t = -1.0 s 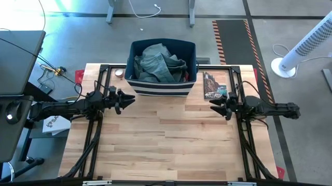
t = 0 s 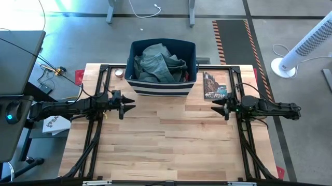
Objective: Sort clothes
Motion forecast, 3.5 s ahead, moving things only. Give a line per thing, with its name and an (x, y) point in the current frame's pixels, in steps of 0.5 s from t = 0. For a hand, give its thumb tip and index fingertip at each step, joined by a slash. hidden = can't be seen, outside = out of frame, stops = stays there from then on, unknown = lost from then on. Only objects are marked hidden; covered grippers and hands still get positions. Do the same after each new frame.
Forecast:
human hand: outside outside outside outside (0, 141)/(5, 135) (0, 122)/(6, 116) (0, 111)/(8, 104) (0, 111)/(8, 105)

